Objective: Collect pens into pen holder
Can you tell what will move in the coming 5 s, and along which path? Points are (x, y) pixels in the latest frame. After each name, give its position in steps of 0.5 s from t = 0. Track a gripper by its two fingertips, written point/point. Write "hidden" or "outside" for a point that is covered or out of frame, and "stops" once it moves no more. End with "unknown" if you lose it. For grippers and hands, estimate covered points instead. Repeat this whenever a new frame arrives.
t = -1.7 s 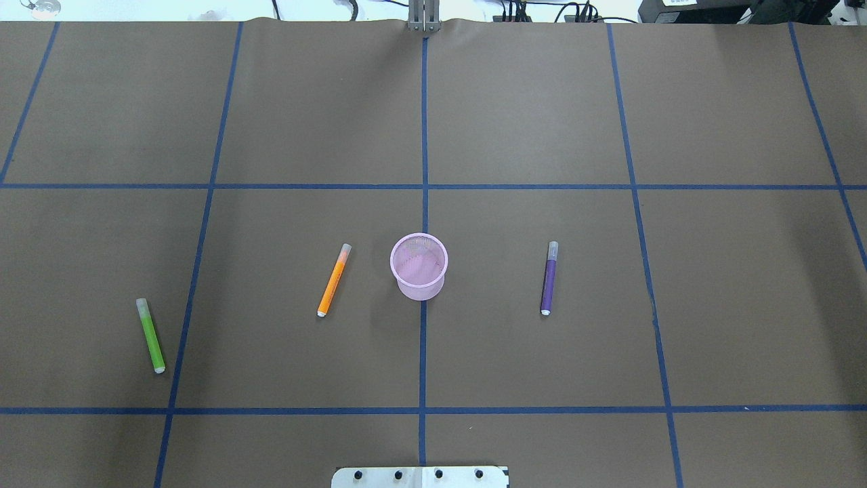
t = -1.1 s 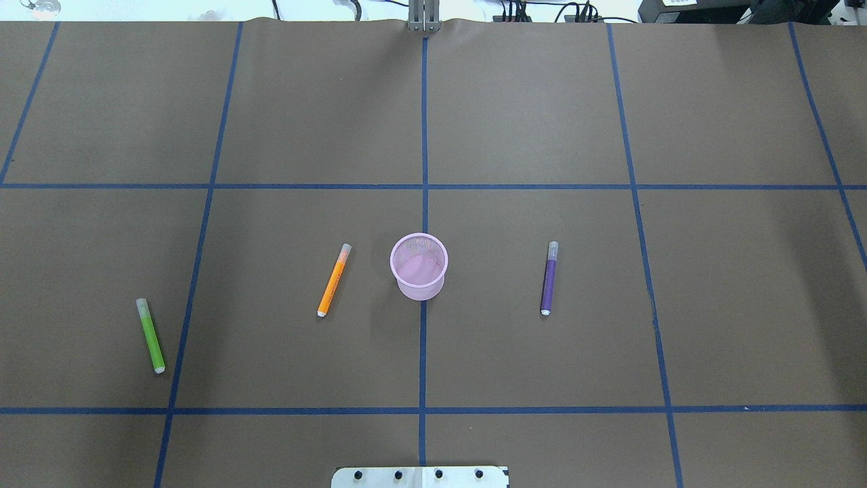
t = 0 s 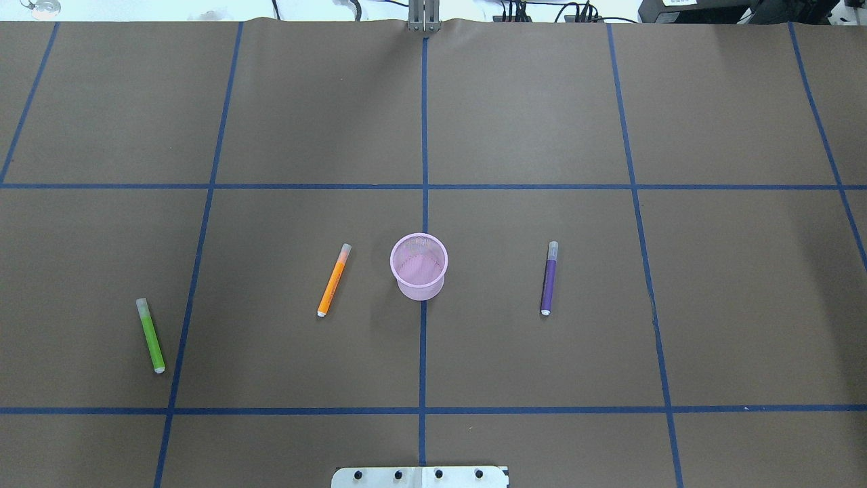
robot's right gripper: outside outside outside outside outside outside outside outside outside outside (863, 123)/outside

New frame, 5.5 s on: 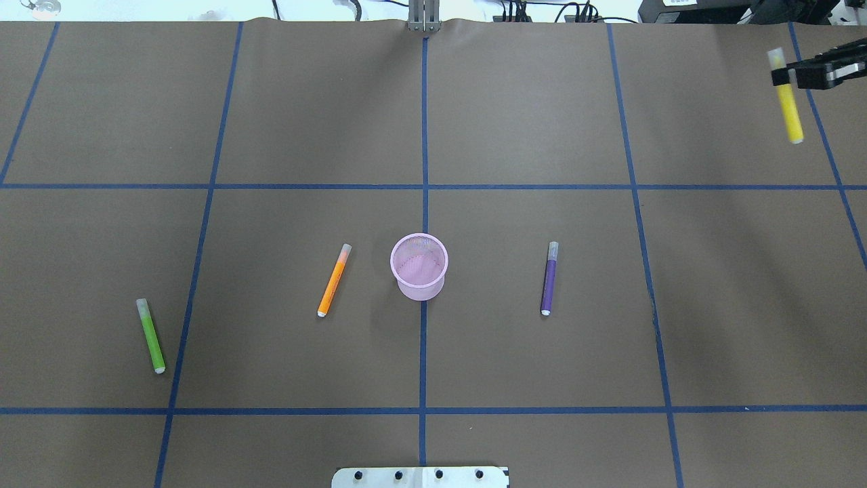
yellow pen: (786, 96) (624, 112) (489, 152) (428, 190) (408, 218) (407, 243) (418, 257) stops
robot's left gripper: outside outside outside outside outside outside outside outside outside/(13, 217) (40, 272)/(93, 265) (92, 316)/(145, 302)
robot's right gripper: (772, 77)/(779, 73) (603, 72)/(610, 66) (472, 141)/(480, 134) (410, 180)/(418, 174) (390, 208)/(398, 201) (388, 228)/(398, 220) (377, 231)/(412, 206) (423, 177)/(470, 162) (550, 112)/(599, 108) (697, 82)/(750, 74) (786, 116)/(840, 110)

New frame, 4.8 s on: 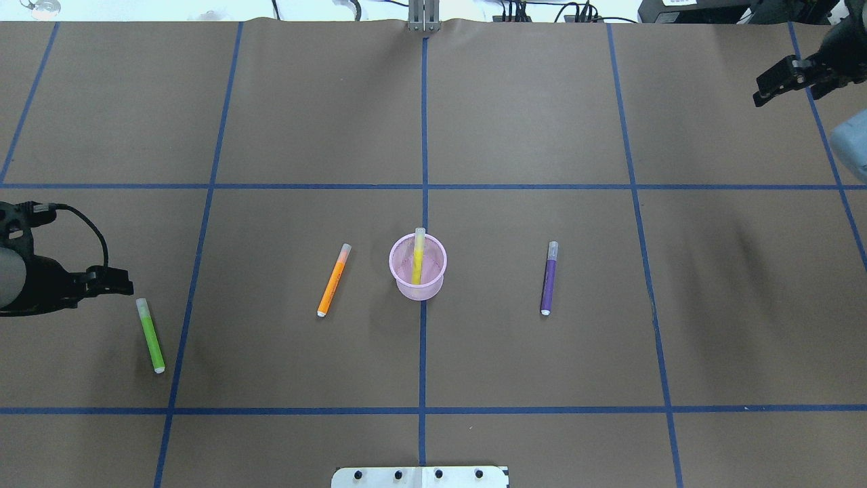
green pen: (150, 336) (150, 336) (150, 336) (150, 336) (153, 328) (189, 284) (321, 194) (415, 187) (432, 191) (428, 204) (426, 227)
robot's left gripper: (75, 300)/(128, 288) (103, 328)/(153, 312) (123, 330)/(159, 319) (141, 333)/(158, 329) (147, 331)/(157, 329) (177, 270)/(186, 269) (317, 188)/(327, 189) (423, 174)/(432, 179) (433, 180)/(440, 186) (429, 194)/(436, 200) (425, 215)/(431, 221)
robot's right gripper: (757, 100)/(810, 93) (813, 125)/(866, 120) (820, 130)/outside (821, 131)/outside (821, 131)/outside (819, 127)/outside (807, 102)/(859, 94) (799, 84)/(851, 74) stops

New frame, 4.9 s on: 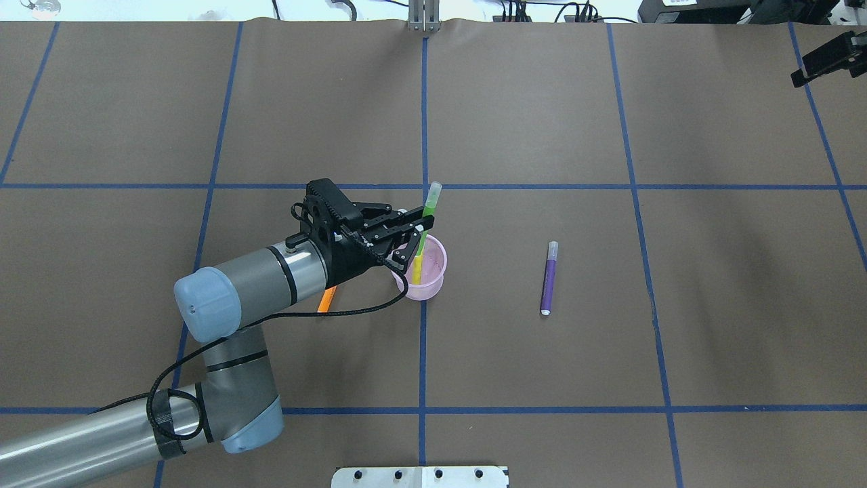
green pen: (427, 222) (423, 256) stops
robot's left gripper: (426, 212)/(433, 218) (423, 224)/(430, 232) (408, 214)/(443, 250) (387, 199)/(423, 228) (311, 206)/(353, 219) (292, 234)/(340, 244) (314, 266)/(353, 276) (323, 270)/(348, 277) (334, 267)/(354, 273) stops
robot's right gripper: (796, 81)/(849, 71) (797, 81)/(849, 72) (794, 82)/(846, 72) (782, 83)/(834, 75) (774, 87)/(826, 80) (774, 87)/(827, 81) stops

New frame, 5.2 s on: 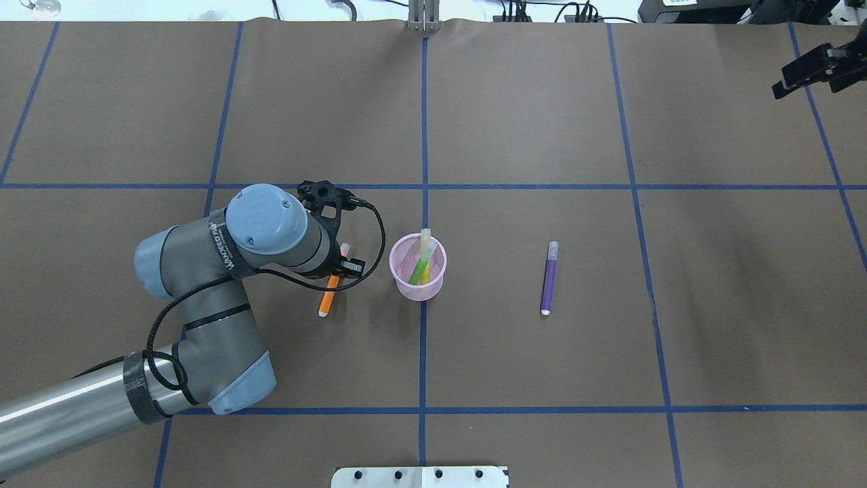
orange pen: (335, 281) (343, 262) (369, 221) (405, 224) (418, 230) (418, 243) (420, 264) stops
robot's left gripper: (333, 270)/(345, 273) (342, 250)/(351, 252) (373, 205)/(382, 209) (417, 206)/(426, 211) (421, 217)/(429, 223) (422, 222)/(432, 230) (406, 214)/(442, 244) (384, 221)/(425, 251) (315, 203)/(362, 225) (245, 182)/(298, 200) (216, 170)/(270, 193)
robot's right gripper: (777, 93)/(830, 86) (777, 92)/(830, 86) (777, 92)/(830, 85) (776, 91)/(829, 85) (776, 91)/(829, 84) (777, 91)/(830, 85) (777, 91)/(830, 85) (766, 92)/(819, 88) (721, 108)/(775, 108) (622, 167)/(677, 171) (559, 227)/(611, 230)

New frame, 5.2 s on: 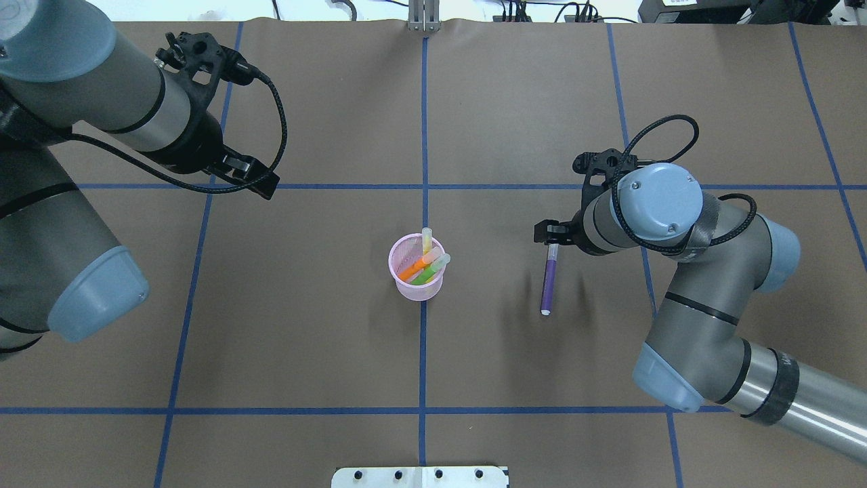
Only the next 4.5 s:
purple pen: (549, 278) (549, 278) (549, 278) (546, 269) (543, 259) (526, 220) (490, 173) (449, 182) (422, 208) (414, 228)
robot's left gripper: (216, 169)/(270, 192) (213, 162)/(268, 186) (214, 162)/(269, 186) (214, 162)/(269, 186) (214, 162)/(269, 187) (206, 166)/(260, 191) (158, 164)/(211, 190) (125, 166)/(180, 190) (118, 171)/(174, 194) (118, 171)/(174, 194)
robot's right gripper: (547, 239)/(597, 242) (539, 252)/(576, 256) (541, 264)/(563, 267) (541, 268)/(559, 270) (542, 266)/(551, 267) (527, 211)/(537, 212) (487, 155)/(497, 157) (436, 169)/(447, 171) (416, 197)/(427, 197) (407, 224)/(418, 224)

